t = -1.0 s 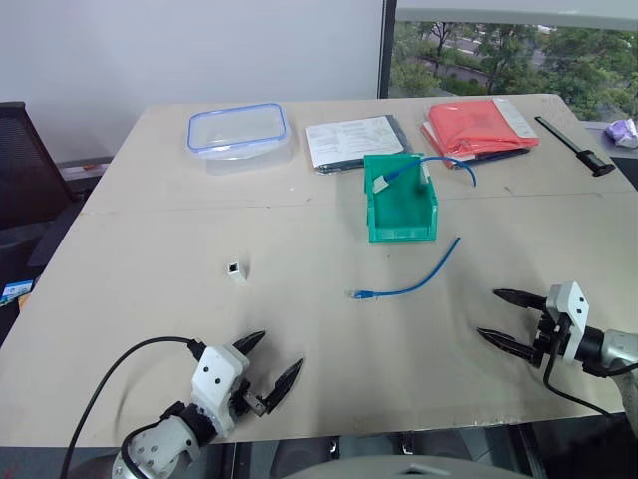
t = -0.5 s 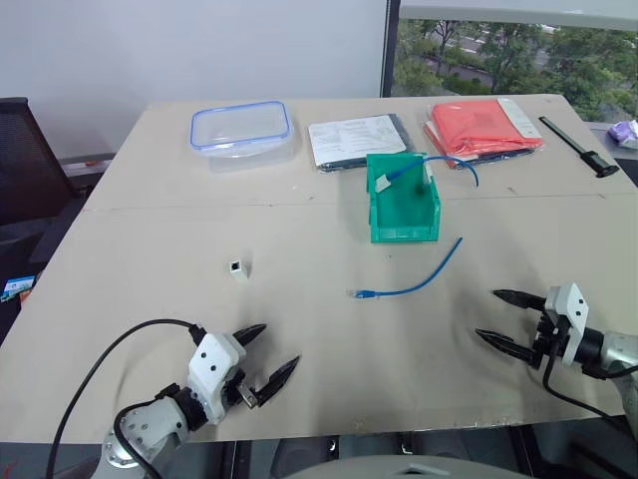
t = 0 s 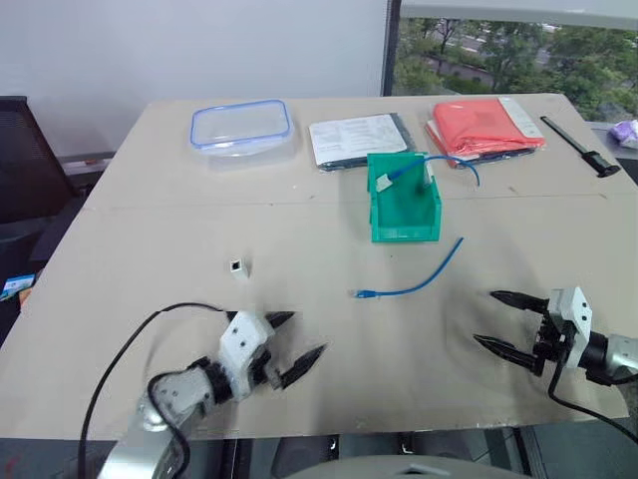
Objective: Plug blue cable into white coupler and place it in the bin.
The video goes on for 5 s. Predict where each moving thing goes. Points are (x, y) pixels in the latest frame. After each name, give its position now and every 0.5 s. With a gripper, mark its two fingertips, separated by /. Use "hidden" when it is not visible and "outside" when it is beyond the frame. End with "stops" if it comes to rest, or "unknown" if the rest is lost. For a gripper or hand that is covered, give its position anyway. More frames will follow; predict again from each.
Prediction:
blue ethernet cable: (415, 285) (415, 285) (406, 277) (418, 271) (451, 250) (456, 241) (467, 227) (477, 211) (465, 205) (451, 199) (423, 181)
white coupler: (238, 270) (238, 270) hidden hidden (238, 270) (238, 270) (238, 270) (238, 270) (238, 270) (252, 263) (288, 244)
left gripper: (295, 312)/(327, 344) (356, 268)/(373, 307) (357, 278)/(364, 296) (377, 286)/(378, 291) (417, 272)/(418, 276) (418, 269)/(420, 274) (395, 254)/(406, 266) (286, 249)/(308, 257) (215, 278)/(240, 276) (242, 259)/(262, 256) (282, 238)/(296, 237)
right gripper: (488, 293)/(473, 335) (470, 280)/(456, 327) (470, 282)/(452, 326) (457, 279)/(441, 314) (435, 262)/(428, 279) (428, 253)/(424, 258) (433, 242)/(430, 247) (444, 225)/(441, 230) (432, 219)/(429, 224) (413, 217)/(409, 222) (375, 207)/(368, 213)

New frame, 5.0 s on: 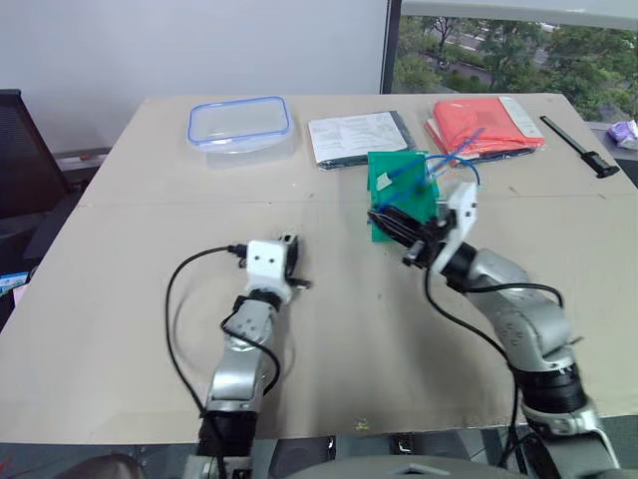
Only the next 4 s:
blue ethernet cable: (423, 181) (413, 153) (414, 154) (394, 155) (415, 136) (435, 117) (436, 130) (421, 148) (417, 147)
white coupler: (288, 244) (342, 221) (347, 223) (346, 229) (359, 209) (371, 190) (398, 187) (392, 196) (387, 196)
left gripper: (282, 238)/(296, 237) (337, 215)/(352, 222) (342, 217)/(357, 224) (341, 224)/(355, 231) (337, 215)/(356, 225) (334, 207)/(358, 219) (323, 167)/(350, 178) (317, 186)/(346, 200) (286, 261)/(321, 283)
right gripper: (375, 207)/(368, 213) (348, 200)/(342, 209) (352, 203)/(346, 212) (347, 210)/(342, 219) (364, 187)/(360, 195) (381, 164)/(377, 171) (415, 157)/(406, 165) (450, 175)/(425, 193) (497, 255)/(473, 288)

